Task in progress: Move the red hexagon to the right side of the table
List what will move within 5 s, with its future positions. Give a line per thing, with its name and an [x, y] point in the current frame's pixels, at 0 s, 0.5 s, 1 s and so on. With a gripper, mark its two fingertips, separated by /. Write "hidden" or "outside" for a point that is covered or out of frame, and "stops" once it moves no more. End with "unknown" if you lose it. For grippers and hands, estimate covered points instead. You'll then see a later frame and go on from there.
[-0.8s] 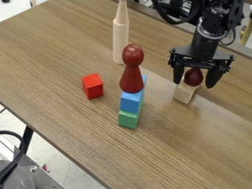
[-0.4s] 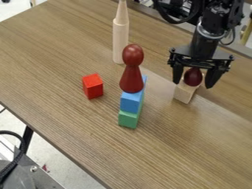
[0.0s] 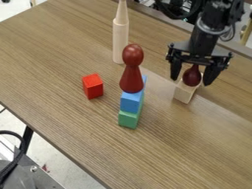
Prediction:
dark red wooden pawn: [132, 70] [132, 70] [132, 70] [132, 70] [132, 70] [134, 70] [135, 71] [135, 71] [170, 53] [214, 60] [246, 81]
black robot gripper: [174, 80]/[206, 85] [170, 66]/[204, 70] [164, 41]/[202, 43] [156, 17]/[197, 16] [139, 27]/[179, 26] [129, 45]/[168, 46] [125, 57]/[157, 58] [126, 59]/[152, 59] [162, 40]/[187, 40] [208, 47]/[229, 48] [244, 70]/[251, 74]

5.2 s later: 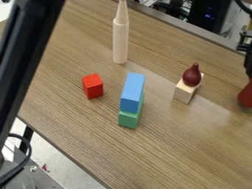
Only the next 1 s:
black robot gripper: [250, 78]/[251, 81] [245, 86]/[251, 90] [244, 76]/[251, 80]

